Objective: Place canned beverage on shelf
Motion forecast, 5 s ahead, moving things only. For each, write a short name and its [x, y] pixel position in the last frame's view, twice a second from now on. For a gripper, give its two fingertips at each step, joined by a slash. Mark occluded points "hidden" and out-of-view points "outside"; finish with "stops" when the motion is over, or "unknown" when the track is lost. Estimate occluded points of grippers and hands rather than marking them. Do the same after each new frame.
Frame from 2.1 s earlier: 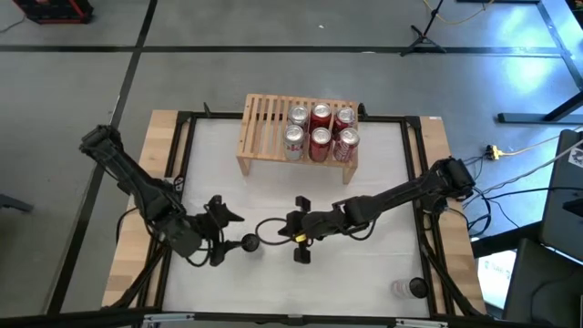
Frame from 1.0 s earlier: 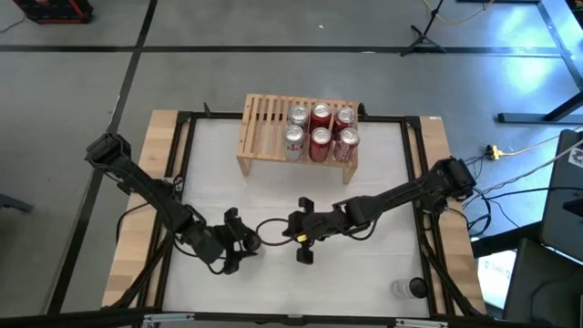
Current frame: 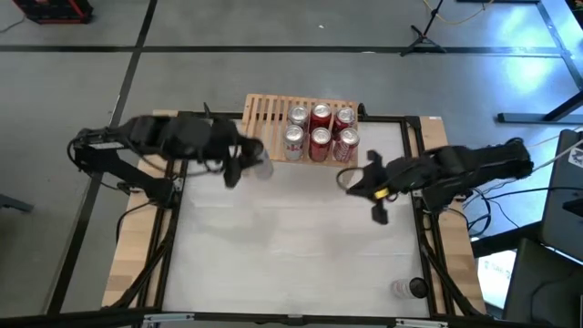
slim silver can with black top: [260, 160] [261, 135] [266, 118] [273, 120] stops
robot's left gripper: [257, 144]/[262, 159] [250, 103]/[257, 115] [268, 104]/[271, 117] [277, 106]/[278, 117] [278, 106]/[279, 118] [276, 104]/[278, 117] [276, 104]/[278, 120] [273, 91]/[277, 110] [265, 99]/[266, 120] [266, 164]/[264, 187] [259, 206]/[256, 229]
robot's right gripper: [345, 194]/[345, 193] [369, 169]/[369, 169] [373, 154]/[373, 154] [373, 153]/[373, 153] [372, 151]/[372, 151] [372, 151]/[372, 151] [372, 151]/[372, 151] [372, 152]/[372, 151] [368, 158]/[368, 158] [358, 185]/[357, 173] [365, 225]/[367, 203]

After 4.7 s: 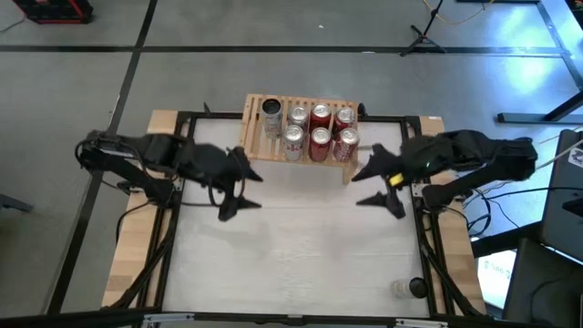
slim silver can with black top: [409, 288] [409, 288] [409, 288] [409, 288] [409, 288] [408, 288] [405, 287] [399, 282] [352, 250] [310, 232] [310, 232]
robot's left gripper: [263, 182]/[262, 205] [257, 215]/[253, 238] [256, 218]/[251, 241] [256, 219]/[250, 241] [256, 218]/[251, 241] [257, 218]/[251, 241] [257, 218]/[251, 241] [257, 218]/[251, 241] [258, 218]/[251, 241] [254, 223]/[247, 246] [249, 231]/[241, 254]
robot's right gripper: [356, 202]/[353, 181] [375, 241]/[379, 221] [404, 271]/[416, 256] [413, 287]/[429, 277] [410, 292]/[426, 281] [409, 292]/[423, 280] [404, 294]/[417, 281] [400, 290]/[409, 279] [355, 261]/[361, 247] [317, 236]/[321, 221] [316, 234]/[320, 220]

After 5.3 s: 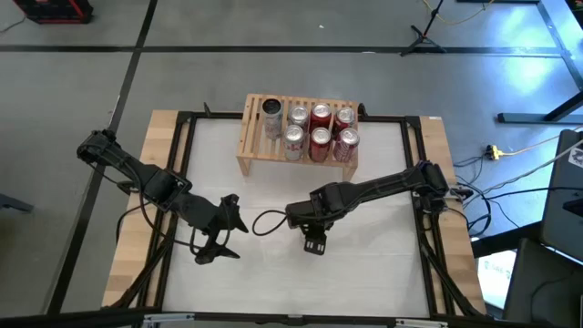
robot's left gripper: [248, 233]/[240, 256] [248, 234]/[240, 256] [256, 224]/[251, 248] [289, 218]/[289, 241] [312, 212]/[317, 233] [317, 206]/[325, 228] [313, 221]/[321, 241] [312, 219]/[320, 238] [312, 221]/[321, 240] [315, 219]/[324, 238] [310, 219]/[319, 237]
robot's right gripper: [314, 237]/[317, 224] [308, 242]/[312, 221] [312, 238]/[315, 215] [350, 242]/[351, 215] [383, 237]/[383, 213] [385, 237]/[385, 213] stops

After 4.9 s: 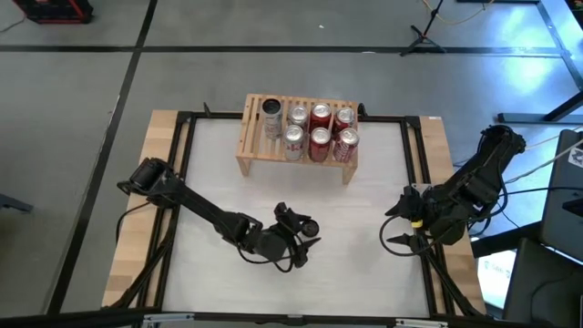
slim silver can with black top: [309, 231] [309, 231] [309, 231] [309, 231] [309, 231] [303, 224] [293, 212] [277, 186] [256, 148] [262, 144] [264, 147]
robot's left gripper: [310, 219]/[319, 238] [312, 219]/[321, 238] [312, 216]/[321, 236] [308, 219]/[316, 238] [309, 223]/[317, 242] [310, 222]/[318, 235] [311, 216]/[319, 230] [268, 166]/[277, 179] [254, 134]/[263, 146] [260, 134]/[270, 146] [264, 142]/[273, 153]
robot's right gripper: [388, 240]/[386, 217] [388, 240]/[386, 216] [388, 240]/[386, 216] [388, 240]/[386, 216] [387, 240]/[386, 216] [387, 240]/[386, 216] [387, 240]/[386, 216] [383, 234]/[384, 210] [379, 228]/[381, 205] stops

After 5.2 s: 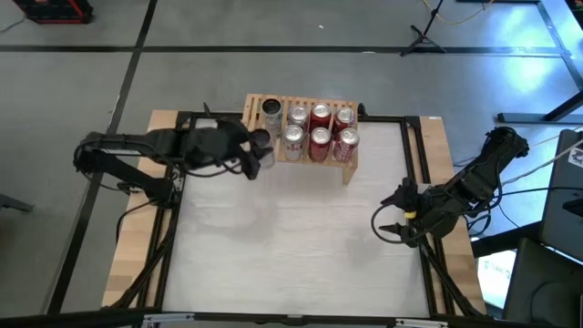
slim silver can with black top: [263, 149] [263, 146] [267, 139] stops
robot's left gripper: [262, 137]/[271, 148] [261, 131]/[271, 143] [266, 126]/[275, 136] [265, 123]/[276, 135] [265, 123]/[277, 135] [265, 119]/[279, 133] [257, 115]/[268, 131] [258, 154]/[261, 170] [262, 195]/[262, 196] [262, 195]/[262, 196] [257, 221]/[257, 222]
robot's right gripper: [380, 227]/[382, 205] [380, 227]/[381, 203] [379, 227]/[381, 204] [379, 227]/[381, 204] [378, 225]/[380, 202] [378, 225]/[381, 202] [377, 229]/[380, 207] [374, 228]/[375, 208] [389, 196]/[389, 196] [402, 183]/[402, 182] [401, 222]/[401, 221]

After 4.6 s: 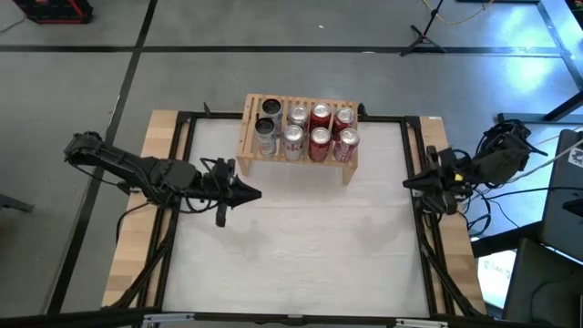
robot's left gripper: [262, 194]/[262, 196] [257, 220]/[256, 221] [255, 195]/[255, 196] [238, 186]/[237, 187] [232, 185]/[232, 186] [233, 183]/[232, 184] [234, 187]/[233, 188] [231, 191]/[231, 192] stops
robot's right gripper: [402, 186]/[402, 185] [403, 227]/[402, 226] [405, 213]/[405, 213] [400, 206]/[400, 205] [389, 216]/[389, 216] [380, 213]/[380, 213] [369, 198]/[369, 198] stops

